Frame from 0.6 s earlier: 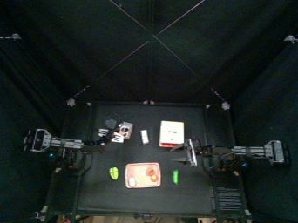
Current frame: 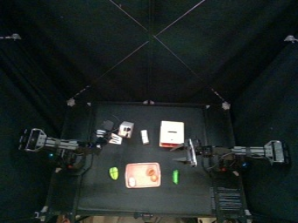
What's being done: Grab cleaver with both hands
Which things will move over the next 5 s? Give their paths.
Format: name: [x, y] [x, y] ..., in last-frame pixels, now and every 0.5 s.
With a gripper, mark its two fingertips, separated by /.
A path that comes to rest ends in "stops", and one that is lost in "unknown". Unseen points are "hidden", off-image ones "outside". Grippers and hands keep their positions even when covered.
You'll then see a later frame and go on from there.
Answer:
cleaver with tan blade and black handle: [120, 130] [118, 131] [117, 133] [115, 140] [124, 154] [136, 162] [140, 163] [138, 163] [135, 164] [133, 162] [135, 161]
robot's left gripper: [115, 129]/[120, 131] [111, 130]/[116, 132] [108, 131]/[112, 134] [108, 137]/[111, 141] [115, 152]/[116, 157] [127, 156]/[127, 162] [127, 159]/[127, 165] [126, 158]/[125, 164] [123, 162]/[122, 168] [119, 157]/[119, 163] [120, 157]/[120, 163]
robot's right gripper: [175, 160]/[172, 150] [175, 160]/[172, 150] [175, 160]/[172, 150] [175, 160]/[172, 150] [175, 160]/[172, 150] [172, 162]/[169, 151] [168, 163]/[165, 153] [167, 167]/[164, 157] [162, 170]/[158, 160] [161, 169]/[157, 158] [160, 165]/[156, 154]

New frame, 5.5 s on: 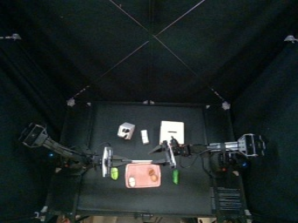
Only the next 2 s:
cleaver with tan blade and black handle: [139, 162] [140, 159] [141, 156] stops
robot's left gripper: [124, 157]/[124, 163] [126, 155]/[126, 161] [126, 152]/[126, 158] stops
robot's right gripper: [155, 163]/[151, 153] [153, 162]/[150, 152] [153, 161]/[150, 151] [152, 157]/[151, 153] [151, 155]/[151, 154]

